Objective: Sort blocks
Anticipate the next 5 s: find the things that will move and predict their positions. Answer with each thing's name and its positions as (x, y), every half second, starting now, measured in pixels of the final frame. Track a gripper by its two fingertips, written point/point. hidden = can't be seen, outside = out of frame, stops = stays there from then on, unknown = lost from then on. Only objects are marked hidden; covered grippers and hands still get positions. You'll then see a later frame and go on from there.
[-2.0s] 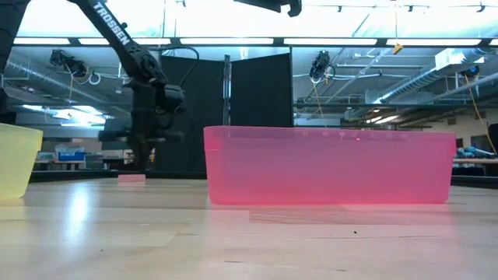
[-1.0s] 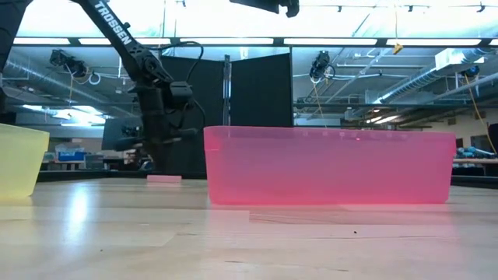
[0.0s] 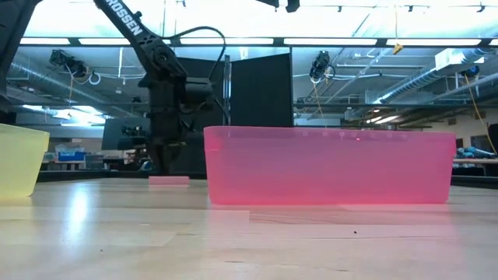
pink block: (169, 180) (173, 181) (175, 181) (175, 181) (175, 181) (175, 181) (174, 181) (169, 181) (183, 124) (243, 83) hidden
robot's left gripper: (168, 184)/(168, 184) (184, 168)/(185, 168) (189, 75)/(190, 75) (174, 20)/(174, 19) (170, 25)/(170, 24) (170, 22)/(170, 22) (170, 21)/(170, 20) (170, 21)/(170, 20) (171, 19)/(171, 18) stops
robot's right gripper: outside outside/(227, 3) (215, 33)/(223, 43) (169, 99)/(176, 101) (158, 162)/(161, 156) (160, 163)/(163, 160) (168, 185)/(171, 182) (167, 189)/(168, 187) (158, 139)/(160, 138) (246, 66)/(243, 72) (281, 91)/(274, 101)

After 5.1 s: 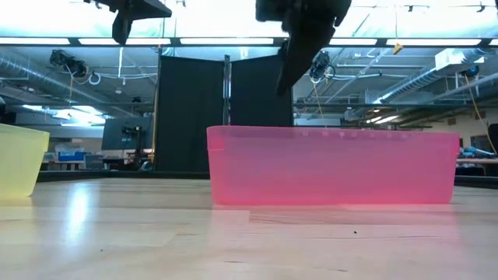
robot's left gripper: (172, 15)/(172, 14) (169, 37)/(169, 36) (144, 60)/(144, 60) (136, 74)/(136, 73) (125, 69)/(125, 69) (118, 80)/(118, 80) (119, 85)/(119, 85) stops
robot's right gripper: (284, 82)/(278, 95) (311, 36)/(311, 37) (375, 35)/(375, 36) (411, 46)/(411, 46) (414, 62)/(414, 62) stops

